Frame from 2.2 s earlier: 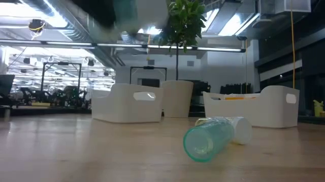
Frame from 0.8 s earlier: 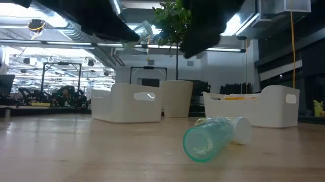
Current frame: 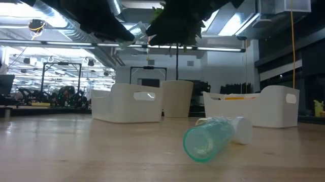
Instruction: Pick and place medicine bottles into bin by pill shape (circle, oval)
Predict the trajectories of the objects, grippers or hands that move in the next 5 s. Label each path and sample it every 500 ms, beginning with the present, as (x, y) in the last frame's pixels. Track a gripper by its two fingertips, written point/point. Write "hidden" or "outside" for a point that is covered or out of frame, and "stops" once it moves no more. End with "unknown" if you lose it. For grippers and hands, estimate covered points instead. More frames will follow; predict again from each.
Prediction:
pale green translucent medicine bottle: (133, 35) (138, 34) (141, 34) (141, 34) (142, 37) (145, 48) (146, 64) (146, 78) (146, 93) (147, 96) (147, 97)
robot's left gripper: (135, 42)/(134, 41) (141, 43)/(141, 42) (143, 38)/(143, 36) (143, 38)/(143, 37) (143, 40)/(142, 37) (124, 33)/(123, 28) (111, 21)/(109, 15) (108, 27)/(106, 23) stops
robot's right gripper: (146, 30)/(149, 41) (142, 22)/(145, 34) (142, 22)/(146, 34) (142, 24)/(144, 31) (142, 24)/(144, 30) (146, 33)/(149, 40) (137, 59)/(141, 65) (134, 79)/(139, 81) (140, 92)/(145, 94) (140, 92)/(146, 94) (143, 93)/(148, 95)

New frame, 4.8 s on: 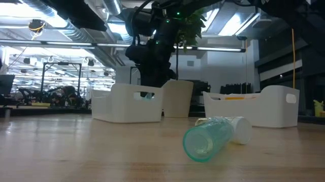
robot's right gripper: (143, 93)/(148, 95) (142, 93)/(148, 95) (137, 87)/(144, 89) (141, 57)/(147, 62) (184, 55)/(188, 61) (207, 25)/(219, 37) (203, 37)/(235, 53) outside/(285, 28) (257, 84)/(285, 85) (248, 115)/(275, 106) (237, 147)/(264, 136)

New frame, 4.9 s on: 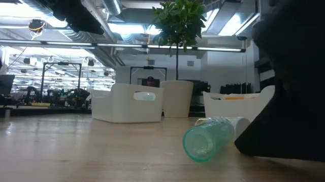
yellow medicine bottle with white cap: (224, 130) (224, 130) (220, 129) (206, 80) (179, 68) (148, 68) (140, 67) (132, 66) (126, 66) (124, 62) (130, 67)
teal translucent medicine bottle: (209, 139) (198, 138) (192, 138) stops
robot's left gripper: (104, 33)/(101, 27) (104, 33)/(101, 27) (104, 33)/(101, 27) (104, 33)/(101, 27) (103, 33)/(101, 28) (103, 33)/(101, 28) (103, 33)/(100, 28) (107, 51)/(106, 49) (118, 65)/(119, 66) (117, 68)/(118, 68) (107, 60)/(108, 61)
robot's right gripper: (240, 150)/(268, 138) (227, 143)/(255, 134) (215, 138)/(236, 132) (220, 99)/(236, 97) (166, 46)/(176, 47) (150, 63)/(156, 64) (139, 66)/(144, 68) (127, 61)/(132, 63) (125, 59)/(129, 62) (122, 56)/(127, 58) (134, 64)/(139, 65)

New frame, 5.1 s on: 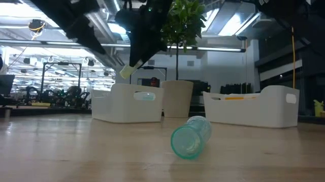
yellow medicine bottle with white cap: (132, 69) (135, 75) (138, 82) (141, 84) (142, 84) (141, 94) (141, 98) stops
robot's left gripper: (105, 55)/(107, 56) (100, 35)/(102, 34) (99, 35)/(101, 34) (98, 37)/(100, 36) (97, 38)/(99, 38) (97, 39)/(99, 38) (97, 39)/(99, 38) (97, 39)/(99, 38) (98, 40)/(98, 37) (96, 38)/(96, 35) (94, 34)/(92, 30)
robot's right gripper: (132, 63)/(137, 65) (134, 70)/(140, 73) (135, 78)/(141, 81) (137, 78)/(143, 82) (140, 78)/(146, 82) (139, 77)/(147, 82) (138, 76)/(148, 82) (159, 60)/(166, 65) (156, 26)/(171, 38) (197, 51)/(230, 62) (177, 126)/(213, 135)

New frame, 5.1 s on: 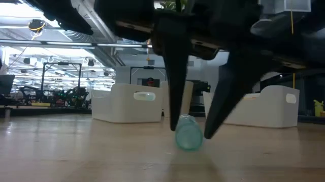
teal translucent medicine bottle: (188, 133) (187, 130) (158, 103) (136, 56) (157, 35) (186, 37) hidden hidden hidden hidden hidden
robot's left gripper: (94, 33)/(91, 29) (91, 33)/(89, 29) (91, 33)/(88, 30) (106, 13)/(104, 11) (106, 14)/(105, 11) (104, 18)/(102, 15) (105, 16)/(103, 14) (108, 17)/(108, 16) (108, 19)/(108, 17) stops
robot's right gripper: (175, 126)/(207, 134) (172, 137)/(199, 141) (162, 127)/(177, 129) (125, 66)/(134, 66) (167, 17)/(174, 17) (192, 49)/(200, 49) (201, 56)/(207, 57) (201, 56)/(207, 56) (188, 37)/(194, 39) (135, 35)/(141, 36) (155, 52)/(160, 51)

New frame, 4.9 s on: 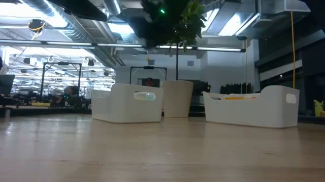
teal translucent medicine bottle: hidden hidden (213, 57) (180, 43) (139, 25) (134, 21) (134, 19) (134, 22) (132, 27) (131, 31) (115, 53)
robot's left gripper: (108, 20)/(108, 19) (107, 21)/(108, 21) (107, 24)/(108, 23) (107, 24)/(108, 23) (112, 25)/(114, 24) (124, 20)/(126, 15) (136, 20)/(137, 14) (138, 19)/(139, 13) (138, 17)/(138, 14) (134, 25)/(135, 24) (122, 47)/(122, 46)
robot's right gripper: (142, 44)/(147, 44) (198, 50)/(202, 47) (220, 55)/(224, 53) (141, 24)/(143, 31) (135, 23)/(138, 27) (130, 23)/(133, 27) (129, 17)/(131, 22) (129, 19)/(131, 24) (129, 21)/(131, 25) (130, 36)/(134, 43) (142, 35)/(147, 41)

